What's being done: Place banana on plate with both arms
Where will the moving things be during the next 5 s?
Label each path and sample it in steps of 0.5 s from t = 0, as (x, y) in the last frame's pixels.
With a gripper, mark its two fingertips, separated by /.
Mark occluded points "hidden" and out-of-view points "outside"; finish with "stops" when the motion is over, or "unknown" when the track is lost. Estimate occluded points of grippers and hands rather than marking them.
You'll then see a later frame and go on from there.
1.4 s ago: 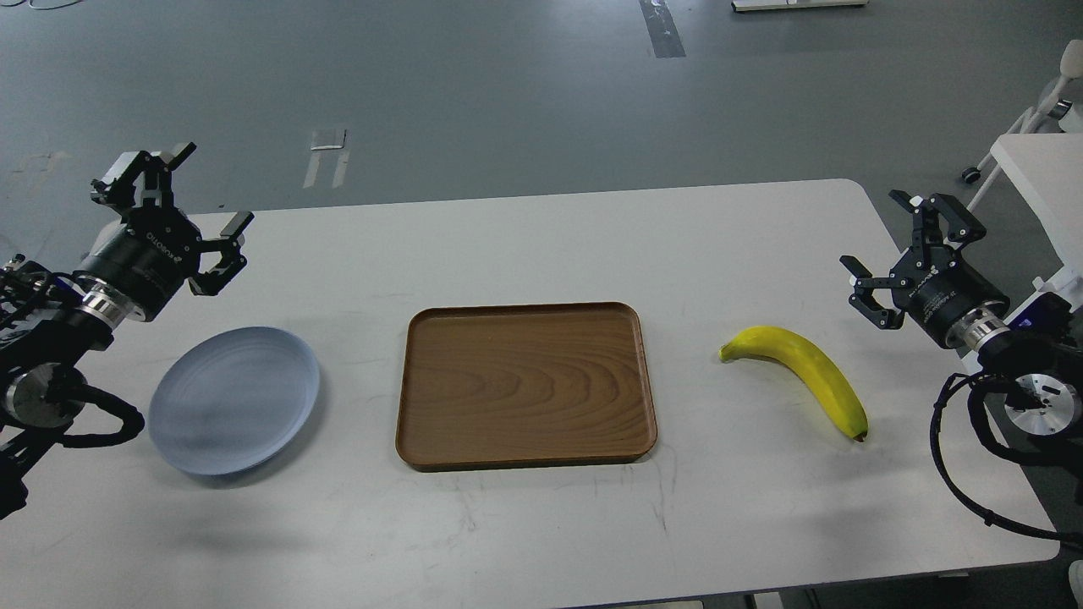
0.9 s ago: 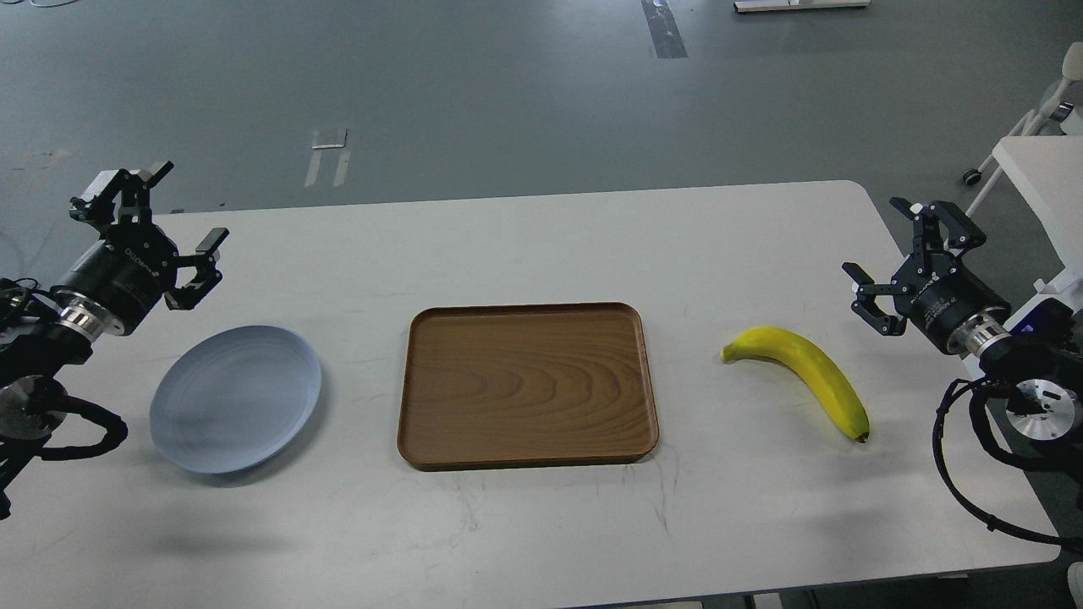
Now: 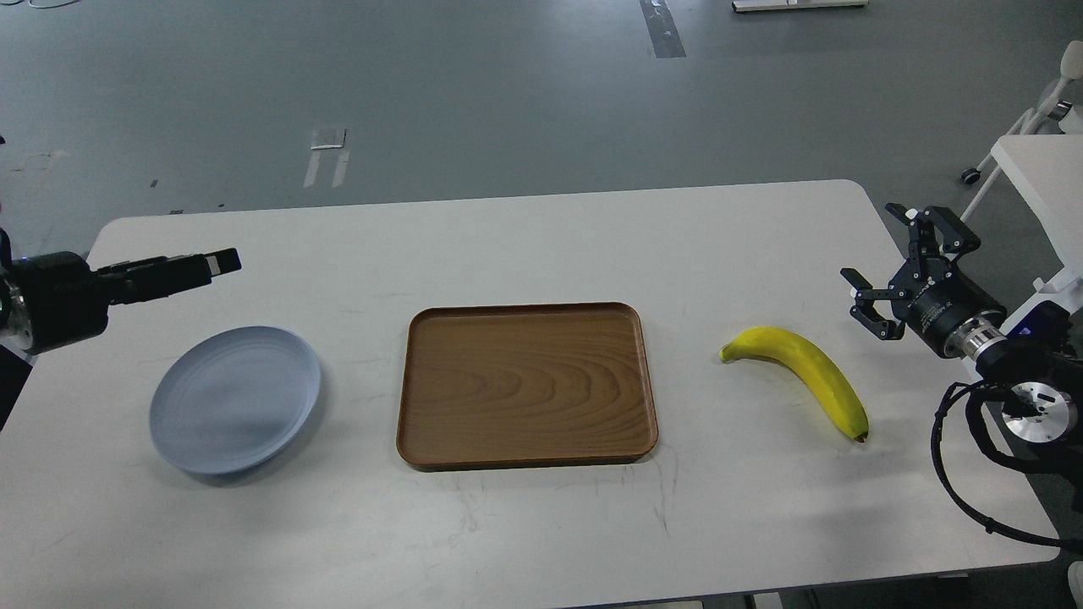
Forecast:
light blue plate: (235, 401) (235, 401) (235, 401) (234, 401) (246, 352) (383, 332) (519, 348) (552, 376) stops
robot's left gripper: (238, 249)/(194, 258) (162, 368)/(101, 369) (181, 394)/(134, 399) (167, 396)/(167, 396) (170, 349)/(170, 349) (319, 264)/(319, 264) (482, 304)/(482, 304) (521, 332)/(490, 318) (504, 239)/(458, 243) (282, 148)/(311, 212) (207, 152)/(257, 212)
robot's right gripper: (898, 205)/(853, 264) (902, 210)/(858, 269) (904, 207)/(859, 266) (903, 207)/(859, 266) (900, 208)/(855, 266) (908, 206)/(862, 265) (922, 205)/(877, 263) (923, 206)/(878, 264) (928, 207)/(883, 266) (916, 224)/(877, 283) (888, 218)/(902, 271)

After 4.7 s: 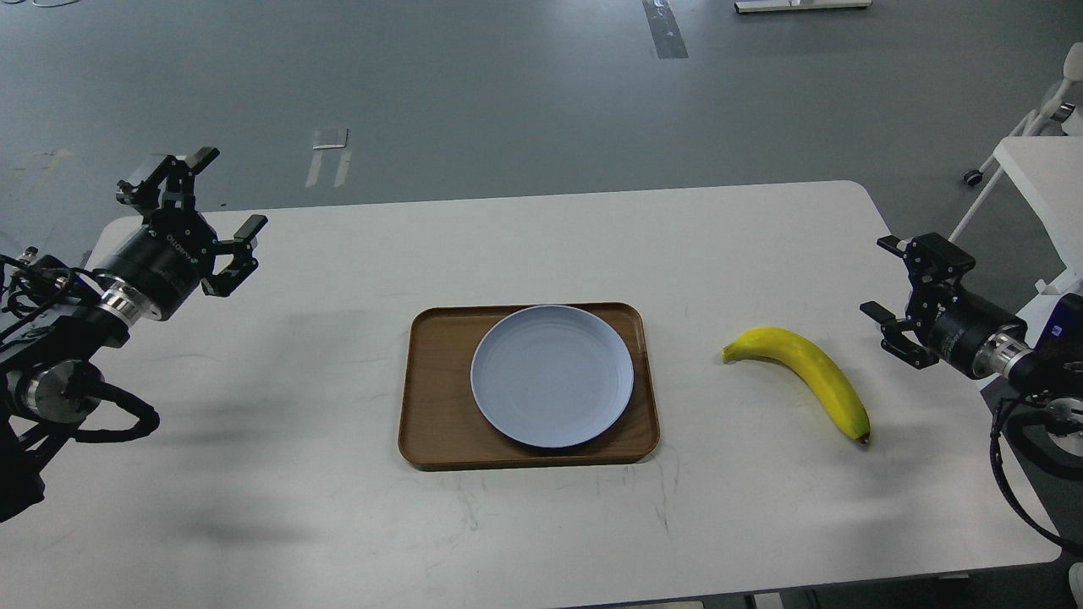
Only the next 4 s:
yellow banana: (807, 370) (807, 370) (807, 370) (805, 370) (760, 348) (655, 316) (580, 345) (553, 362) (553, 362)
robot's right gripper: (891, 238)/(871, 298) (831, 255)/(871, 284) (791, 371)/(841, 363) (798, 380)/(803, 378) (783, 340)/(783, 340) (638, 324)/(639, 323) (580, 354)/(595, 344) (553, 363)/(599, 336) (602, 173)/(639, 206)

